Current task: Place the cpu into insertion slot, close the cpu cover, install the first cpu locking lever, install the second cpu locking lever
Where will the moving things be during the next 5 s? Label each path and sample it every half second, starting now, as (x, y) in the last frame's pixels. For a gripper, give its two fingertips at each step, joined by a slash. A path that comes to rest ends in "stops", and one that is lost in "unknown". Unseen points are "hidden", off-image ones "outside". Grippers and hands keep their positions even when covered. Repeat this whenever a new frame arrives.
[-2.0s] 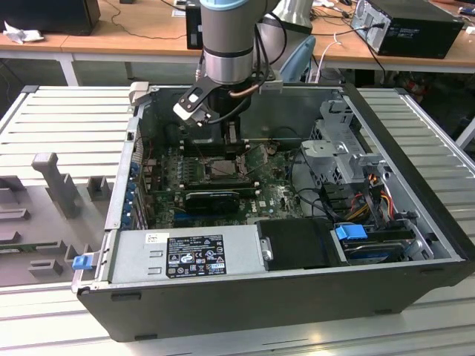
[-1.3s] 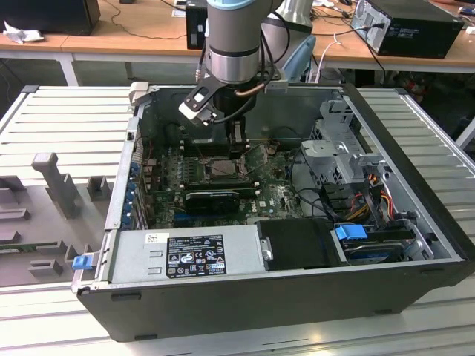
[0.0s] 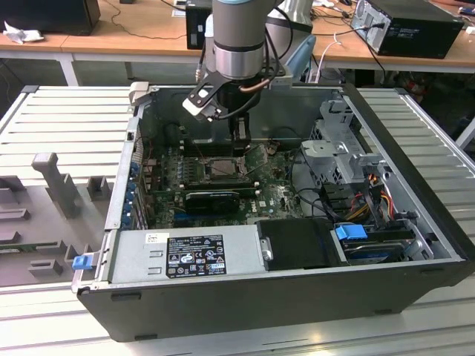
gripper: (238, 157)/(238, 157) (241, 157)/(240, 156) (241, 155)/(241, 155) (244, 153)/(244, 152) (248, 151)/(248, 150) (253, 150)/(253, 150) (261, 150)/(261, 150) (266, 150)/(266, 150) (272, 150)/(271, 150) (276, 153)/(276, 153) (275, 154)/(275, 154)

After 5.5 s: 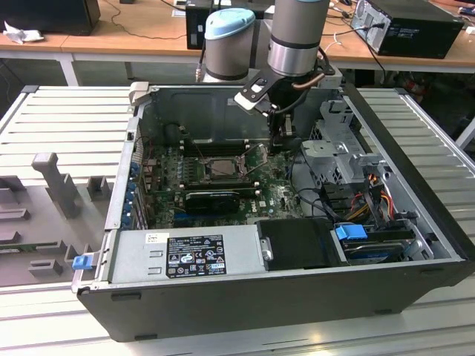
metal CPU socket cover: (254, 159) (254, 158) (253, 158) (252, 157) (251, 156) (249, 155) (247, 153) (245, 152) (240, 155) (233, 161) (226, 166)
gripper: (274, 154)/(274, 154) (274, 154)/(274, 154) (272, 154)/(272, 154) (268, 154)/(268, 154) (266, 154)/(266, 154) (264, 154)/(264, 154) (260, 154)/(260, 154) (257, 154)/(257, 154) (251, 154)/(251, 154) (245, 155)/(245, 154) (241, 156)/(241, 156)

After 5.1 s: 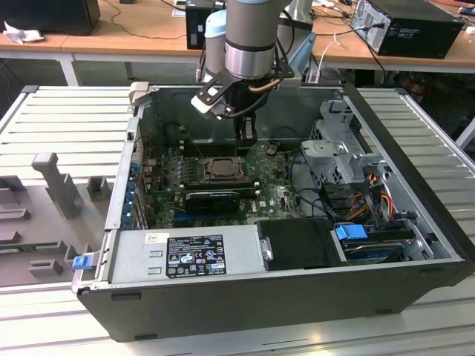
gripper: (241, 157)/(241, 157) (237, 161)/(237, 161) (230, 163)/(230, 163) (226, 163)/(226, 163) (224, 163)/(224, 163) (223, 162)/(223, 162) (223, 159)/(223, 159) (223, 154)/(223, 154) (224, 146)/(224, 146) (224, 139)/(224, 139) (225, 132)/(225, 131)

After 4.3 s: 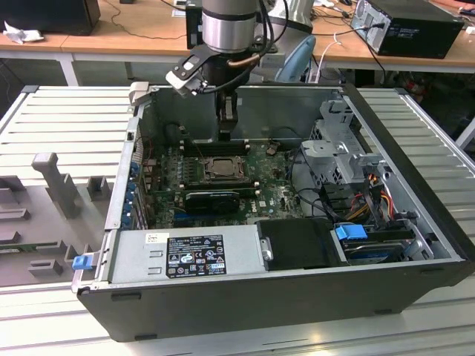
gripper: (224, 142)/(224, 142) (224, 133)/(224, 133) stops

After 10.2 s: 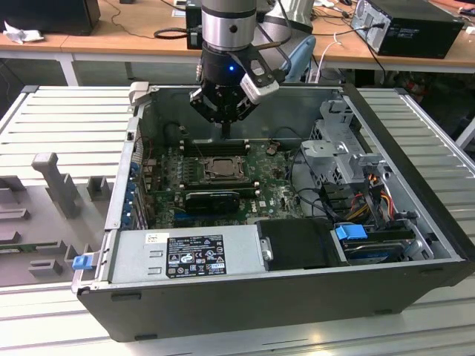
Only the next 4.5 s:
gripper: (225, 139)/(225, 139) (222, 138)/(221, 138) (216, 140)/(215, 140) (216, 142)/(215, 142) (215, 142)/(214, 142) (213, 142)/(212, 142) (211, 142)/(211, 142) (200, 143)/(200, 143) (190, 146)/(189, 146) (187, 146)/(187, 146)

